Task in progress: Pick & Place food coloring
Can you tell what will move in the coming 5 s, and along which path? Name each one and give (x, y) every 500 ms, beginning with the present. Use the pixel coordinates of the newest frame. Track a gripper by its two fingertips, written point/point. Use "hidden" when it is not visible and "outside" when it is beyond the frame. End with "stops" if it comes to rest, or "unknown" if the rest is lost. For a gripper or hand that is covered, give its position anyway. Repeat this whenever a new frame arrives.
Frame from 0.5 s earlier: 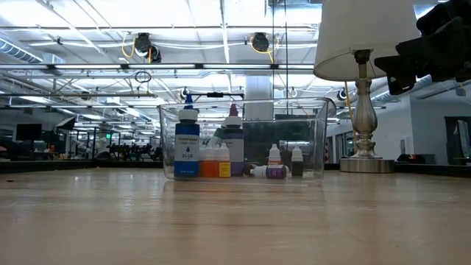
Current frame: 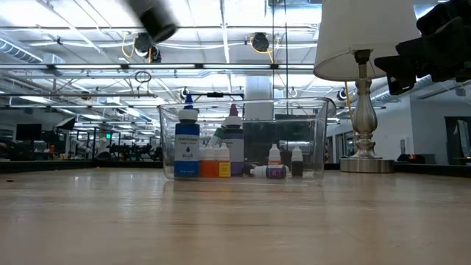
dark food coloring bottle: (150, 12) (172, 47) (194, 83) (188, 125) (168, 133) (156, 151) (155, 164) stops
clear plastic bin: (245, 141) (245, 141) (245, 141) (238, 141) (223, 142) (213, 142) stops
large blue food coloring bottle: (187, 141) (187, 141) (187, 141) (182, 140) (183, 142) (195, 154) (208, 166) stops
large purple food coloring bottle: (233, 144) (233, 144) (233, 144) (231, 144) (215, 144) (203, 144) stops
small orange dropper bottle: (208, 161) (208, 161) (208, 161) (204, 160) (196, 160) (188, 160) stops
small yellow-label dropper bottle: (224, 161) (224, 161) (224, 161) (219, 160) (208, 160) (200, 160) stops
small purple dropper bottle: (269, 172) (269, 172) (269, 172) (263, 171) (254, 170) (246, 170) stops
small red dropper bottle: (274, 160) (274, 160) (274, 160) (268, 160) (253, 160) (242, 160) stops
small black dropper bottle: (297, 162) (297, 162) (297, 162) (288, 162) (271, 161) (256, 161) (252, 161) stops
robot's left gripper: outside (205, 27)/(213, 18) (195, 81)/(203, 77) (190, 119)/(198, 116) (187, 127)/(198, 122) (173, 130)/(180, 128) (209, 76)/(210, 75) (174, 5)/(174, 2) (135, 63)/(133, 57) (118, 62)/(115, 57) (118, 76)/(116, 71)

